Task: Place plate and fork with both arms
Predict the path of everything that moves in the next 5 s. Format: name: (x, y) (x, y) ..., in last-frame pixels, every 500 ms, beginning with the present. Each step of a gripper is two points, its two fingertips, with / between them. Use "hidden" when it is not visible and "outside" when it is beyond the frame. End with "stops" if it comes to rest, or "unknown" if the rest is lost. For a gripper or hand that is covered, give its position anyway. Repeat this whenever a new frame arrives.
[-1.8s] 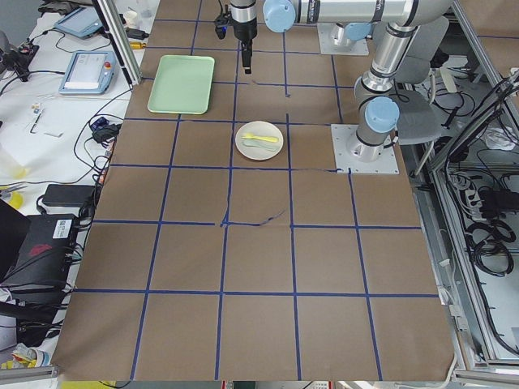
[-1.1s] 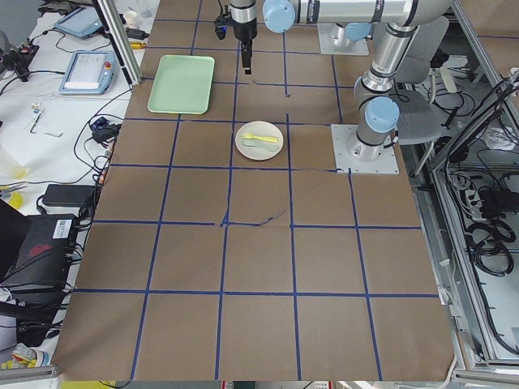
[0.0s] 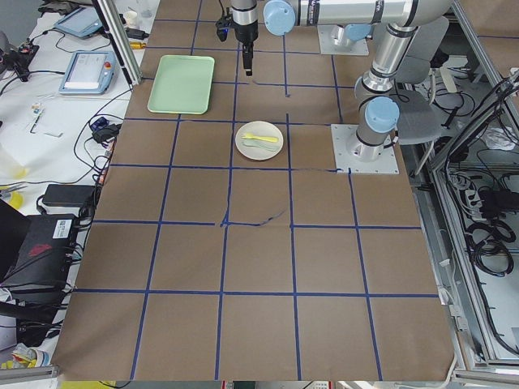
robot's left gripper: (249, 76)/(250, 60) (251, 78)/(251, 62) (250, 84)/(252, 69) (246, 115)/(250, 99) (249, 147)/(255, 129) (254, 161)/(260, 143) (258, 166)/(263, 151) (261, 163)/(263, 159) (256, 160)/(257, 159) (250, 148)/(250, 147) (238, 121)/(237, 120)

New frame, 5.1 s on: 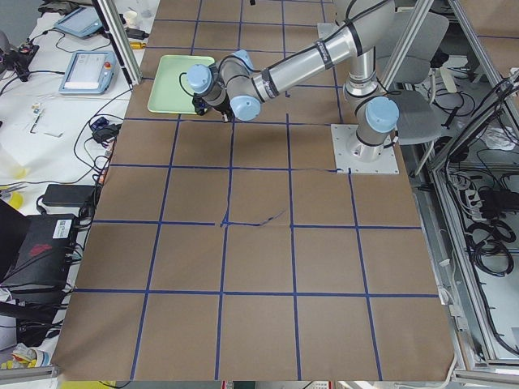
robot's left gripper: (232, 115)/(232, 114) (209, 99)/(209, 98) (195, 95)/(195, 94) (190, 95)/(189, 94) (191, 96)/(191, 94) (191, 98)/(187, 82) (203, 99)/(201, 83) (230, 91)/(231, 77) (249, 78)/(250, 64) (253, 75)/(254, 61) (255, 74)/(256, 61)
robot's right gripper: (252, 6)/outside (252, 6)/outside (253, 6)/outside (253, 6)/outside (253, 5)/outside (252, 5)/outside (251, 6)/outside (245, 12)/(245, 1) (232, 35)/(233, 23) (220, 49)/(221, 39) (197, 54)/(200, 44)

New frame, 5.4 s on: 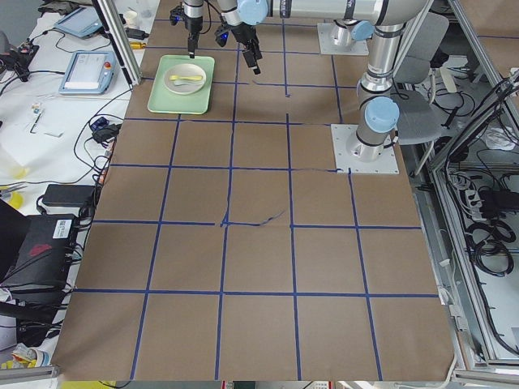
yellow plastic fork: (186, 78) (186, 78) (186, 78) (186, 78) (186, 78) (186, 78) (186, 78) (185, 74) (183, 71) (181, 57) (182, 55)
robot's right gripper: (191, 60)/(194, 50) (187, 68)/(189, 61) (187, 74)/(187, 67) (188, 76)/(188, 69) (191, 79)/(190, 73) (192, 79)/(192, 75) (193, 81)/(193, 76) (194, 80)/(193, 79) (194, 74)/(194, 73) (191, 61)/(191, 60) (192, 58)/(193, 56)

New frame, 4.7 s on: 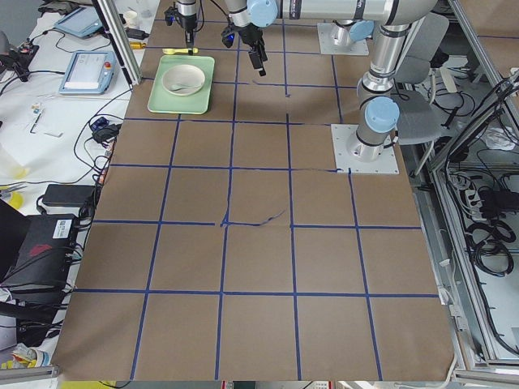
yellow plastic fork: (180, 51) (184, 57) (187, 62) stops
robot's left gripper: (264, 76)/(265, 63) (264, 77)/(265, 63) (266, 78)/(267, 65) (267, 78)/(268, 65) (266, 77)/(267, 63) (259, 76)/(259, 62) (251, 75)/(252, 61) (244, 71)/(245, 57) (241, 64)/(240, 49) (243, 60)/(242, 46) (243, 58)/(243, 43)
robot's right gripper: (189, 55)/(190, 54) (196, 62)/(196, 61) (196, 66)/(196, 65) (195, 65)/(196, 58) (210, 39)/(210, 28) (228, 6)/outside outside outside (251, 2)/outside outside outside

